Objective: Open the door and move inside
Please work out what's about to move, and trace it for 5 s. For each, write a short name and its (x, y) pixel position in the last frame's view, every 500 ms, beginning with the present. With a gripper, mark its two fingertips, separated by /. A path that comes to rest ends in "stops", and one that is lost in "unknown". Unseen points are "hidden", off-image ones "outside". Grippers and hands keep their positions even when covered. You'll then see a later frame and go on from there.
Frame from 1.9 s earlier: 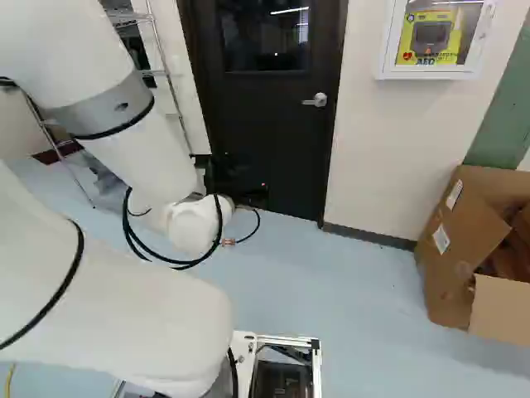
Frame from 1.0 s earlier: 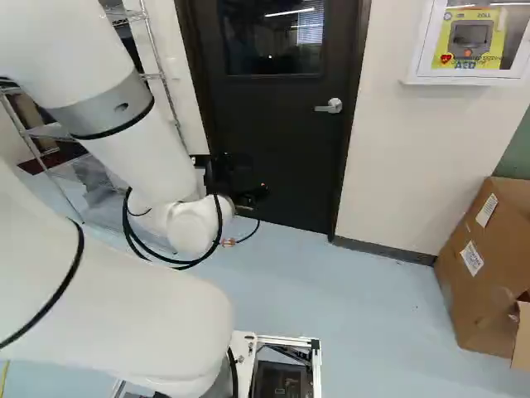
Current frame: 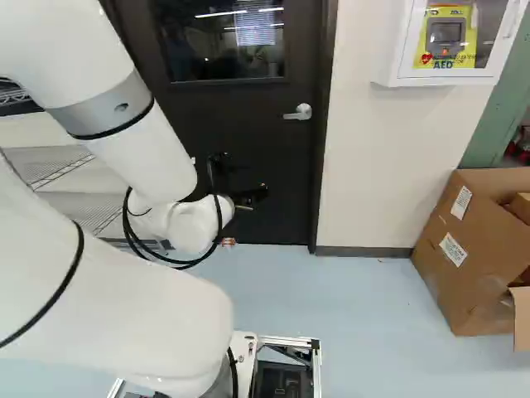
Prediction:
dark door with window and silver handle: (226, 114) (204, 121) (185, 127) (179, 129) stops
black robot gripper: (231, 183)/(264, 187) (231, 183)/(264, 187) (231, 183)/(264, 187) (232, 183)/(265, 187) (232, 180)/(266, 184) (234, 172)/(267, 176) (236, 160)/(267, 163) (241, 154)/(272, 157) (246, 149)/(277, 151) (249, 141)/(279, 143) (248, 132)/(278, 133)

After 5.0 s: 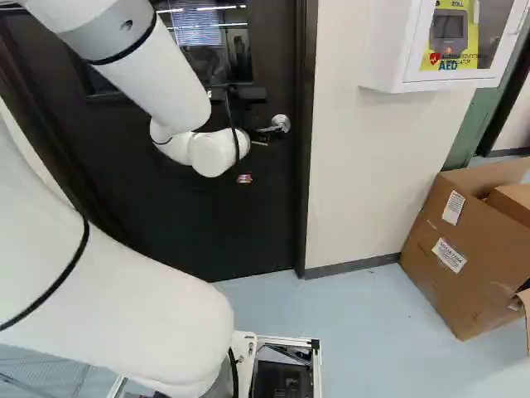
black robot gripper: (248, 132)/(278, 133) (248, 126)/(278, 124) (244, 125)/(273, 122) (241, 124)/(269, 120) (240, 125)/(268, 120) (241, 132)/(268, 127) (243, 138)/(269, 134) (245, 144)/(270, 140) (247, 148)/(271, 145) (244, 151)/(265, 147) (240, 148)/(260, 143)

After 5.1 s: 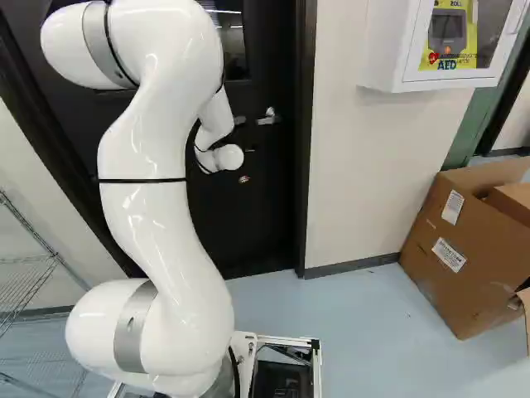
dark door with window and silver handle: (174, 126) (171, 124) (167, 123) (164, 122) stops
black robot gripper: (239, 148)/(258, 143) (236, 146)/(254, 140) (233, 143)/(249, 137) (230, 142)/(246, 136) (230, 142)/(246, 136) (234, 143)/(250, 137) (237, 145)/(255, 138) (240, 147)/(260, 141) (242, 149)/(263, 144) (242, 153)/(264, 148) (239, 160)/(264, 155)

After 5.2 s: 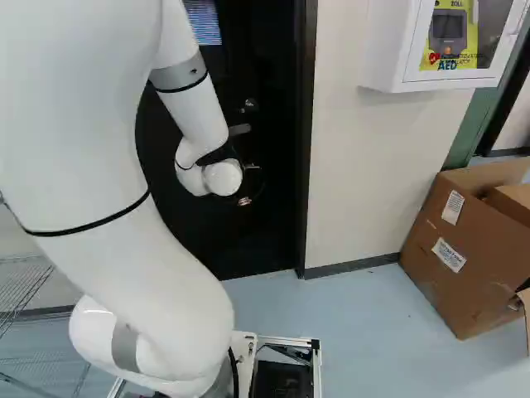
dark door with window and silver handle: (161, 120) (161, 120) (161, 120) (161, 120) (161, 121) (162, 124) (158, 130) (154, 135) (155, 142) (156, 146) (156, 146)
black robot gripper: (238, 163)/(264, 158) (236, 167)/(264, 162) (234, 171)/(263, 166) stops

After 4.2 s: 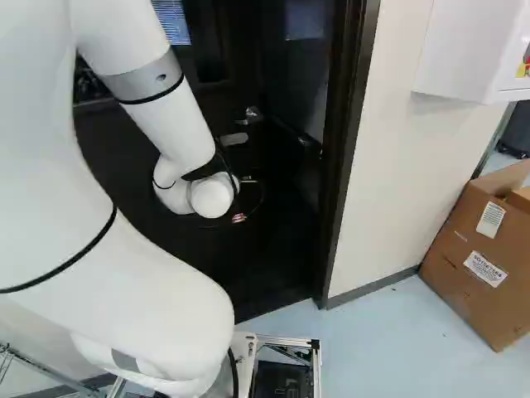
black robot gripper: (233, 174)/(263, 169) (232, 173)/(261, 168) (230, 171)/(260, 168) (229, 170)/(259, 167) (226, 170)/(255, 168) (222, 169)/(252, 170) (218, 169)/(247, 171) (213, 170)/(241, 174) (206, 170)/(234, 175) (197, 169)/(224, 174) (187, 168)/(213, 172)

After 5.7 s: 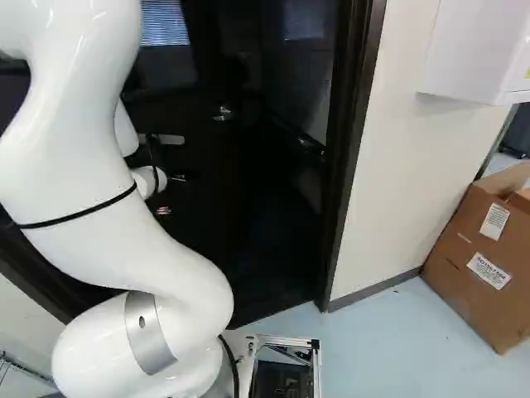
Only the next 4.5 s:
dark door with window and silver handle: (142, 143) (132, 142) (122, 141) (110, 141) (99, 142) (84, 143) (79, 144) (75, 145) (72, 146) (70, 147)
black robot gripper: (173, 167)/(198, 171) (162, 166)/(186, 169) (151, 165)/(174, 167) (144, 165)/(166, 166) (137, 165)/(159, 165) (127, 163)/(149, 163) (133, 163)/(156, 163) (140, 163)/(162, 163) (155, 162)/(177, 162) (166, 162)/(188, 161)

